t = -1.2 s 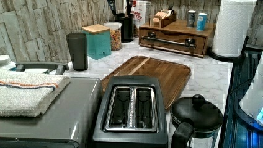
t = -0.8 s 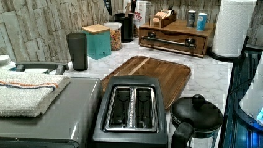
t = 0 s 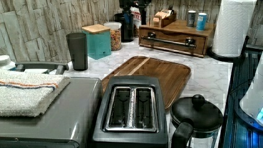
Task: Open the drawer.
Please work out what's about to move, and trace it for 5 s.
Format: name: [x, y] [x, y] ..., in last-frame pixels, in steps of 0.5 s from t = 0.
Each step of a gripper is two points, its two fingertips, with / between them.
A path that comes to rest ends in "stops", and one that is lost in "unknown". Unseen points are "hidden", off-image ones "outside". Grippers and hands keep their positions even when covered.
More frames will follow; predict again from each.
wooden drawer with metal handle: [172, 40] [172, 40] [172, 40] [172, 40] [172, 40] [172, 40] [172, 40] [172, 41] [170, 42] [168, 44] [165, 47]
robot gripper: [128, 24]/[143, 25] [136, 27]/[148, 24] [142, 26]/[153, 22] [148, 26]/[157, 20] [151, 34]/[160, 27] [154, 44]/[162, 36] [155, 53]/[162, 44] [157, 53]/[163, 45] [152, 56]/[159, 47] [147, 59]/[155, 50] [138, 63]/[147, 54]

